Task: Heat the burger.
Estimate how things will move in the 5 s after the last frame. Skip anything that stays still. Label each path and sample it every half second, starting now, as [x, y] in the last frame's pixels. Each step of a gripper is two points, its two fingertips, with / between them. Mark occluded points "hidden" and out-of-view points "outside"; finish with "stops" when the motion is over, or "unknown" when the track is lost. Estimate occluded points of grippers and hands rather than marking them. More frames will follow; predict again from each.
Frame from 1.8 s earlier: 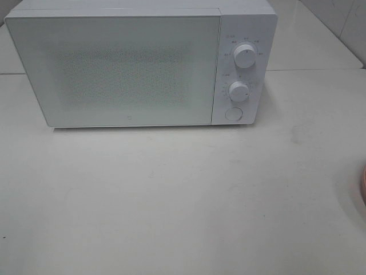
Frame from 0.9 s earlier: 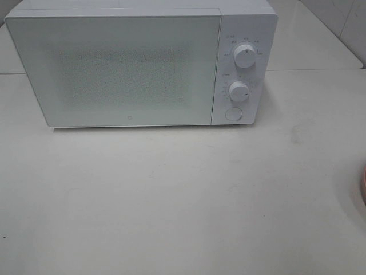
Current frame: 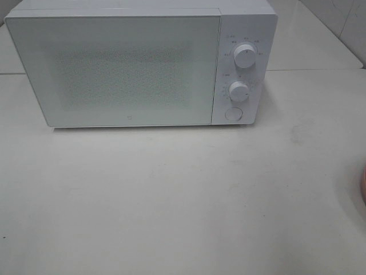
black robot gripper: outside [355, 88]/[356, 85] [339, 85]/[341, 80] [300, 96]/[302, 89] [287, 101]/[290, 95] [263, 126]/[267, 120] [253, 130]/[257, 125] [259, 120]/[262, 115] [268, 129]/[271, 124] [271, 137]/[273, 133] [260, 142]/[262, 137]

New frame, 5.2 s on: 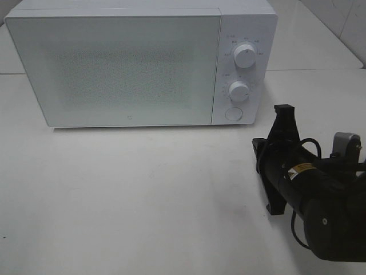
white microwave door: [118, 70] [118, 70] [118, 70] [118, 70] [118, 70] [118, 70] [117, 80] [97, 105] [81, 119] [72, 124] [66, 127]
black robot gripper: [253, 143]/[255, 139] [241, 131]/[243, 127] [232, 122]/[234, 118] [229, 118]/[231, 114] [232, 113]/[234, 110] [232, 115]/[233, 111] [232, 115]/[233, 111] [232, 115]/[233, 111] [233, 115]/[235, 112] [235, 117]/[237, 112] [235, 123]/[238, 118]

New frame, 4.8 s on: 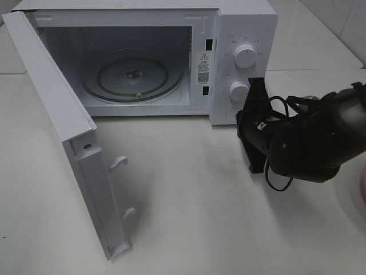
black robot gripper: [236, 117]/[238, 113] [233, 130]/[237, 127] [227, 166]/[230, 162] [247, 176]/[251, 175] [268, 184]/[287, 177] [289, 189]/[333, 173] [323, 190]/[358, 174] [359, 187]/[365, 177] [360, 182]/[365, 175] [350, 188]/[365, 181] [349, 197]/[365, 189]

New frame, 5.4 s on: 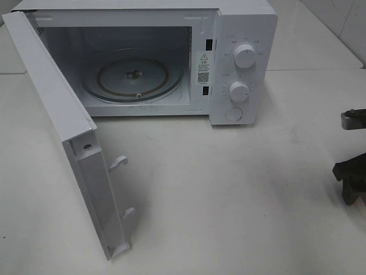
pink plate: [365, 186] hidden hidden hidden hidden hidden hidden [364, 155] [357, 157] [346, 159] [331, 156]
burger: hidden hidden hidden hidden hidden hidden hidden hidden [363, 135] [355, 135] [338, 129]
black robot gripper: [348, 205]/[365, 197] [357, 208]/[365, 203] [365, 210]/[365, 207] [365, 208]/[365, 205] [364, 201]/[365, 198] [363, 195]/[365, 192] [363, 193]/[365, 189] [361, 195]/[365, 190] [354, 200]/[358, 194] [346, 203]/[349, 196] [337, 200]/[339, 192]

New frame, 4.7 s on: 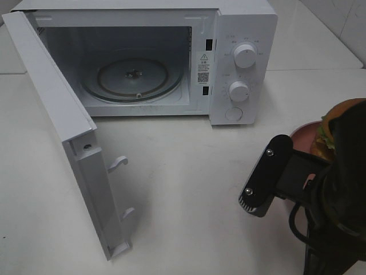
pink plate: [341, 160] [325, 152] [299, 139] [286, 133] [266, 140] [254, 137] [238, 131] [223, 124] [211, 128] [198, 125] [186, 121]
burger: [349, 135] [330, 126] [296, 115] [270, 101] [244, 108] [233, 105] [220, 102] [201, 99] [188, 103] [177, 103] [167, 101]
black robot gripper: [343, 205]/[346, 197] [333, 198]/[335, 189] [320, 182]/[322, 173] [316, 178]/[319, 169] [307, 183]/[310, 174] [300, 175]/[302, 166] [287, 167]/[288, 159] [273, 171]/[266, 162] [262, 174]/[255, 166] [248, 168]/[242, 160] [231, 158]/[227, 149]

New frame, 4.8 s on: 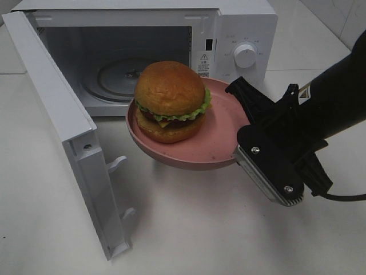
pink plate: [192, 123] [179, 119] [165, 116] [152, 111] [140, 103] [135, 94] [132, 84] [134, 77] [133, 76] stops
burger: [172, 102] [161, 99] [150, 97] [140, 94] [129, 87] [126, 75] [125, 62] [129, 56] [127, 55] stops
black robot gripper: [240, 163]/[235, 154] [222, 152]/[217, 143] [204, 140]/[200, 133] [187, 129]/[183, 122] [174, 119]/[170, 113] [166, 108]/[162, 101] [159, 96]/[155, 89] [158, 87]/[156, 81] [157, 87]/[154, 79] [155, 87]/[152, 79] [162, 97]/[157, 68]

